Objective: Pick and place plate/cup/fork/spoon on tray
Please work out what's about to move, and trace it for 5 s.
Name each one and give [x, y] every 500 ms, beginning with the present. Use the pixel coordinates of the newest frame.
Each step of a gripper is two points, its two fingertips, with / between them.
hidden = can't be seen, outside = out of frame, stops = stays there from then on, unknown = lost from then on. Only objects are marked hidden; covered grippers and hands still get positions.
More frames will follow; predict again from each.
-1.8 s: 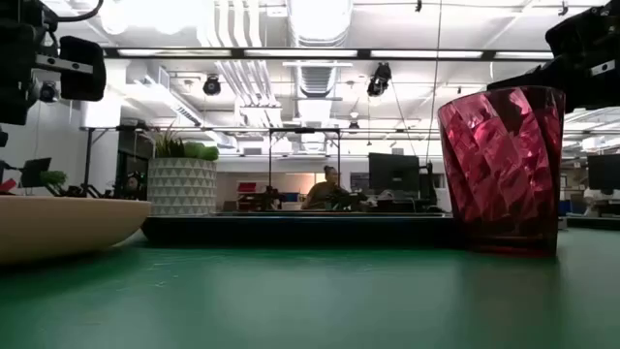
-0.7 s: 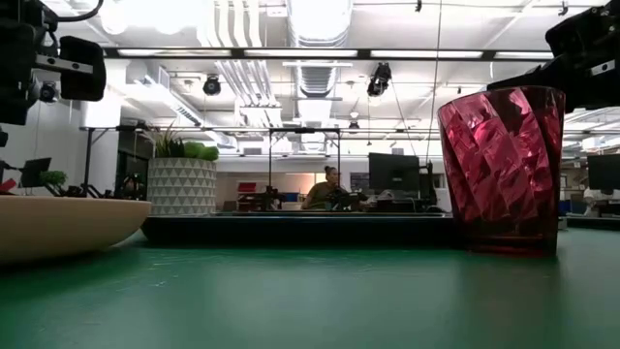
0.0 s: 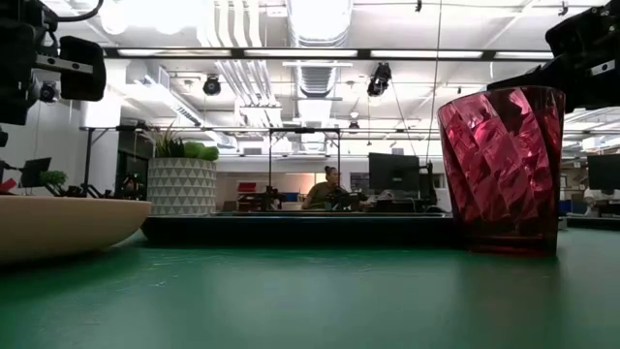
robot's right gripper: [496, 97]/[496, 97] [496, 97]/[496, 97] [496, 96]/[496, 96] [490, 78]/[490, 78] [494, 13]/[494, 13] outside outside outside outside outside outside

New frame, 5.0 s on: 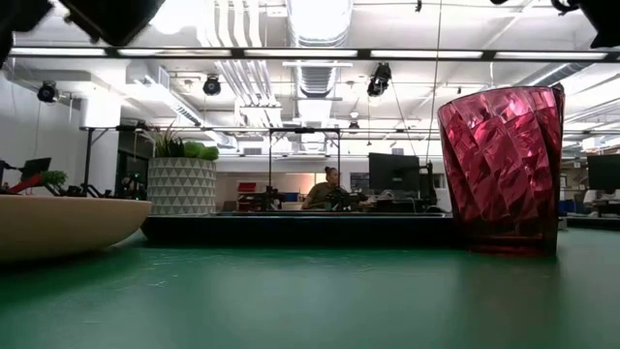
beige plate: [39, 229] [39, 229] [39, 229] [39, 229] [42, 228] [42, 186] [78, 99] [175, 37] [272, 118] [279, 179] [288, 203]
robot's left gripper: outside outside outside outside outside outside outside outside [289, 94]/[289, 94] [285, 169]/[285, 169] [293, 175]/[295, 174]

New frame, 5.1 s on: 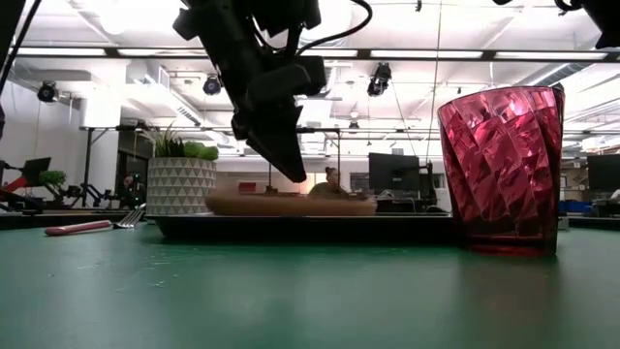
robot's left gripper: [292, 175]/[295, 174] [286, 201]/[289, 202] [276, 213]/[277, 213] [293, 92]/[293, 92] [279, 54]/[279, 53] [244, 65]/[244, 64] [236, 59]/[236, 58] [238, 73]/[237, 72] stops
robot's right gripper: outside outside outside outside outside [432, 3]/[432, 3] [408, 41]/[407, 41] [402, 37]/[400, 41] [421, 61]/[411, 79] [451, 76]/[439, 98] [460, 119]/[453, 130]

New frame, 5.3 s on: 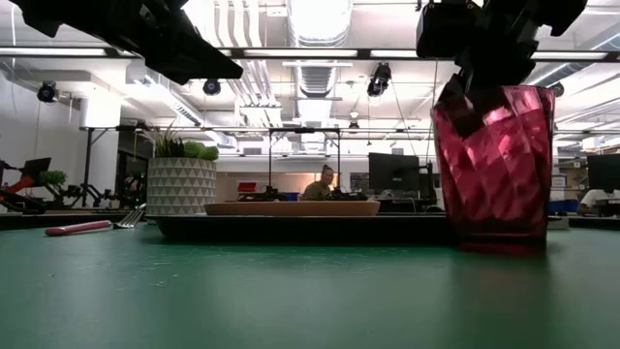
red translucent cup: [495, 167] [444, 162] [401, 162] [391, 180] [387, 189] stops
fork with pink handle: [96, 224] [96, 224] [96, 224] [96, 224] [96, 224] [96, 224] [96, 224] [96, 224] [94, 224] [88, 225] [82, 225]
robot's left gripper: [238, 73]/[238, 72] [238, 73]/[238, 72] [239, 69]/[239, 69] [239, 69]/[239, 68] [240, 68]/[240, 67] [239, 70]/[239, 70] [228, 91]/[228, 90] [175, 156]/[176, 155] [118, 198]/[119, 198] [93, 230]/[96, 231] [100, 223]/[116, 223]
robot's right gripper: [458, 126]/[458, 126] [399, 85]/[399, 85] [410, 144]/[410, 144] [400, 170]/[400, 170] [393, 168]/[395, 169] [385, 135]/[391, 139] [389, 52]/[392, 59] [377, 4]/[377, 14] outside outside/[389, 8] outside/[389, 9]

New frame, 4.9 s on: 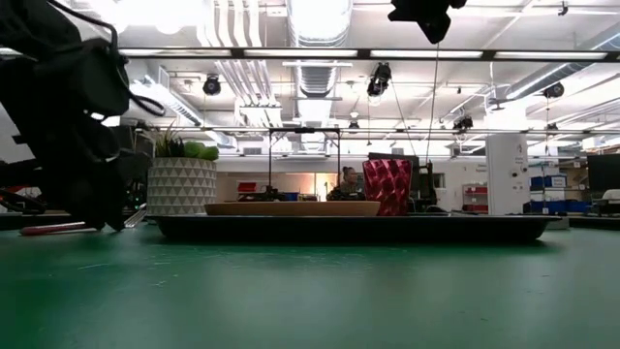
fork with pink handle: [83, 225] [79, 225] [79, 224] [102, 198] [180, 97] [238, 16] [243, 23] [256, 29] [271, 35] [286, 41] [405, 73]
robot's left gripper: [98, 225]/[114, 225] [76, 215]/[93, 217] [66, 232]/[79, 234] [99, 203]/[102, 204] [203, 79]/[205, 78] [253, 8]/[256, 7] [254, 20]/[257, 20] [254, 25]/[260, 24] [255, 22]/[261, 21] [247, 6]/[265, 3] outside
robot's right gripper: outside/[389, 9] outside/[389, 8] [392, 3]/[390, 12] [392, 12]/[390, 20] [361, 4]/[358, 14] outside/[303, 0] outside/[278, 16] outside/[258, 4] [256, 4]/[257, 4] [279, 17]/[279, 18] [384, 73]/[384, 74]

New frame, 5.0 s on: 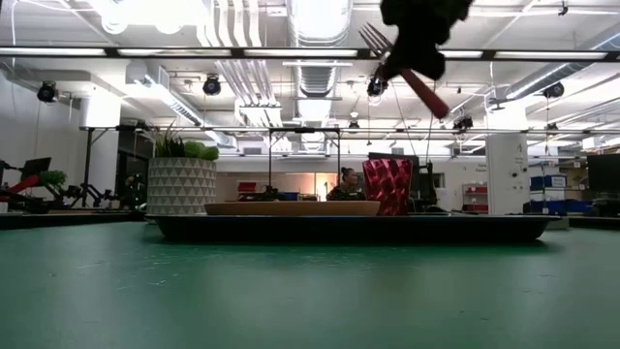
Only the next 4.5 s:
fork with pink handle: [405, 73] [439, 137] [464, 190] [461, 207] [458, 218] hidden hidden hidden hidden [418, 104]
robot's left gripper: outside outside outside stops
robot's right gripper: [384, 73]/[384, 74] [408, 134]/[408, 135] [441, 196]/[442, 197] [436, 209]/[441, 215] [432, 198]/[439, 206] [443, 183]/[450, 188] [442, 191]/[449, 194] [436, 228]/[443, 229] [446, 223]/[447, 223] [432, 134]/[432, 136]

